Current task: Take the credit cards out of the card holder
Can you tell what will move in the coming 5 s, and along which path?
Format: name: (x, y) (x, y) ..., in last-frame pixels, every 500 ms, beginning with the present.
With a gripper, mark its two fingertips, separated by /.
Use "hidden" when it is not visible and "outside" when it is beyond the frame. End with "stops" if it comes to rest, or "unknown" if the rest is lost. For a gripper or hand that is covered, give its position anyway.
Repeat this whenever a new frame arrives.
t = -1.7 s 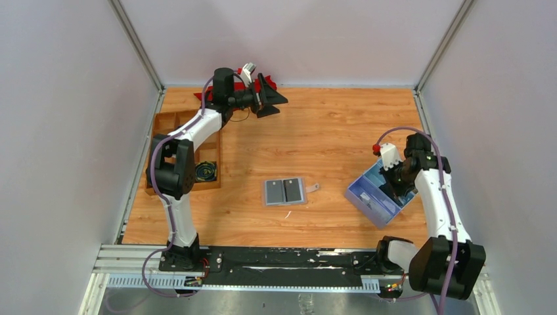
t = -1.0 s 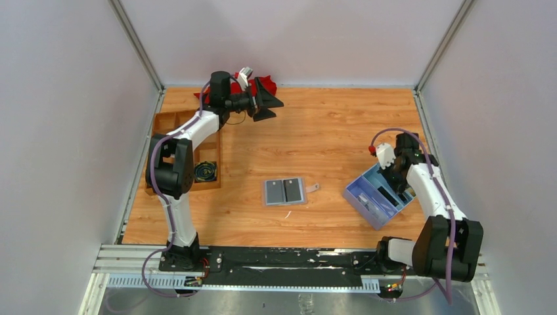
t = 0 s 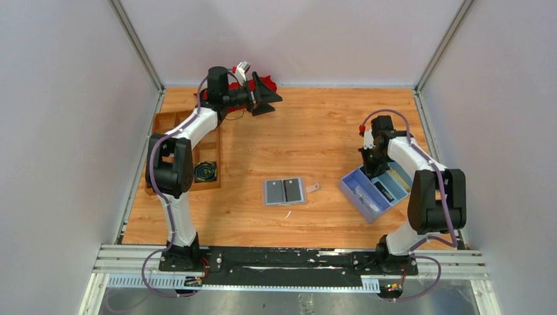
blue compartment tray: (376, 189) (372, 181) stops
robot's left gripper: (275, 108)/(281, 99) (275, 109)/(281, 99) (275, 111)/(281, 101) (275, 111)/(281, 101) (275, 111)/(281, 101) (274, 116)/(281, 105) (270, 124)/(285, 118) (246, 168)/(267, 164) (252, 176)/(272, 171) (270, 178)/(284, 172) (276, 182)/(287, 175)
robot's right gripper: (367, 179)/(367, 179) (369, 164)/(369, 164) (380, 179)/(380, 179) (380, 175)/(380, 175) (372, 181)/(378, 178) (366, 172)/(378, 168) (343, 152)/(354, 148) (322, 196)/(332, 191) (305, 197)/(314, 194) (297, 189)/(302, 189) (293, 190)/(298, 189)

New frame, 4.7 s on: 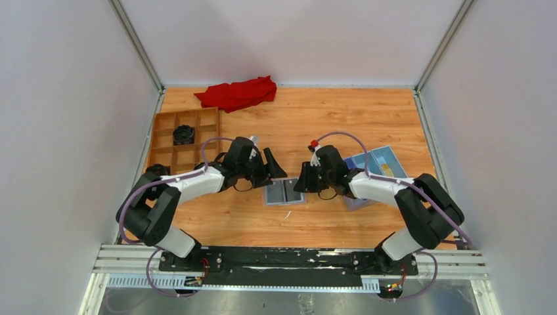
robot's left gripper: (274, 181)/(286, 174) (279, 183)/(289, 176) (280, 188)/(288, 182) (282, 189)/(287, 187) (281, 192)/(285, 190) stops

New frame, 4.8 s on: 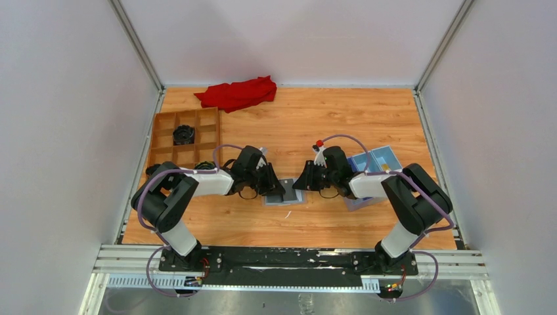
black credit card: (289, 190) (288, 191) (287, 191) (283, 191) (278, 192) (275, 191) (271, 191) (271, 187) (275, 181) (279, 175) (297, 161)
robot's left gripper: (282, 192)/(285, 190) (283, 191)/(283, 191) (281, 191)/(283, 191) (282, 192)/(282, 192) (277, 193)/(277, 193) (270, 191)/(270, 191) (266, 191)/(266, 191) (266, 185)/(266, 185) (271, 178)/(271, 178) (272, 176)/(272, 176) (265, 178)/(273, 174)
robot's right gripper: (293, 186)/(296, 187) (293, 187)/(296, 187) (293, 187)/(295, 187) (294, 188)/(295, 188) (295, 190)/(296, 190) (296, 191)/(298, 191) (297, 183)/(300, 183) (288, 186)/(294, 185) (281, 182)/(286, 182) (279, 179)/(279, 179) (297, 164)/(297, 164)

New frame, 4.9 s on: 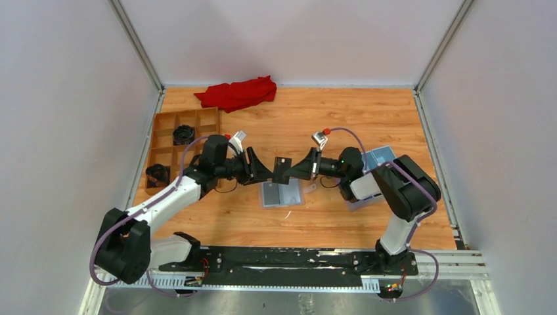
black credit card: (282, 171) (342, 131) (369, 161) hidden hidden hidden hidden hidden hidden hidden hidden
robot's left gripper: (267, 178)/(274, 175) (261, 170)/(271, 167) (263, 175)/(273, 172) (264, 186)/(273, 183) (264, 187)/(273, 184) (264, 187)/(273, 184) (264, 188)/(274, 183) (262, 193)/(272, 187) (262, 195)/(272, 189) (262, 195)/(272, 189) (258, 187)/(269, 182)
robot's right gripper: (285, 172)/(285, 172) (344, 135)/(344, 135) (372, 164)/(372, 164) (374, 172)/(374, 172) (370, 181)/(371, 181) (382, 175)/(387, 175) (321, 176)/(336, 171) (293, 194)/(300, 193) (290, 192)/(297, 191) (285, 191)/(292, 191) (273, 196)/(280, 195)

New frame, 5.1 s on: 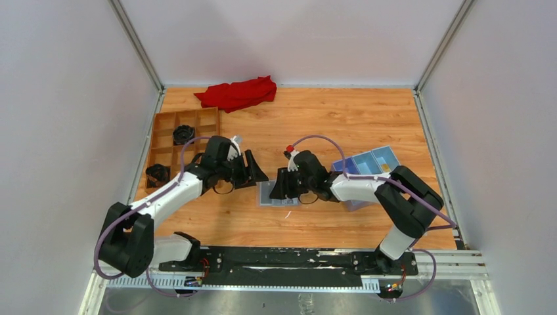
robot's left gripper: (256, 183)/(267, 178) (249, 180)/(260, 174) (252, 187)/(262, 181) (253, 190)/(263, 184) (253, 193)/(264, 187) (253, 193)/(263, 187) (247, 187)/(258, 182) (247, 186)/(258, 181) (249, 187)/(260, 182) (252, 194)/(262, 187) (252, 196)/(263, 190)
robot's right gripper: (270, 196)/(277, 195) (260, 199)/(266, 197) (275, 190)/(286, 187) (282, 196)/(294, 194) (279, 195)/(291, 192) (269, 195)/(280, 193) (264, 195)/(274, 194) (261, 193)/(270, 191) (272, 186)/(282, 184) (279, 194)/(290, 193) (276, 192)/(287, 191)

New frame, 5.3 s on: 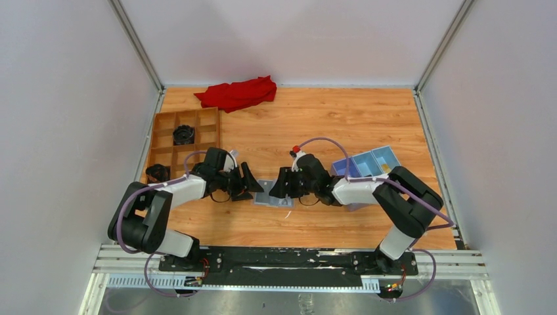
robot's left gripper: (253, 196)/(263, 190) (253, 196)/(264, 190) (254, 188)/(264, 182) (264, 180)/(273, 174) (271, 184)/(281, 177) (272, 186)/(281, 179) (272, 186)/(281, 179) (273, 183)/(281, 176) (271, 176)/(279, 170) (257, 183)/(267, 177) (252, 185)/(263, 179)
robot's right gripper: (270, 193)/(280, 192) (263, 194)/(271, 193) (264, 194)/(272, 193) (266, 195)/(272, 195) (266, 195)/(272, 195) (269, 196)/(271, 195) (277, 193)/(284, 192) (280, 196)/(289, 196) (275, 194)/(284, 195) (264, 190)/(270, 191) (258, 189)/(264, 190)

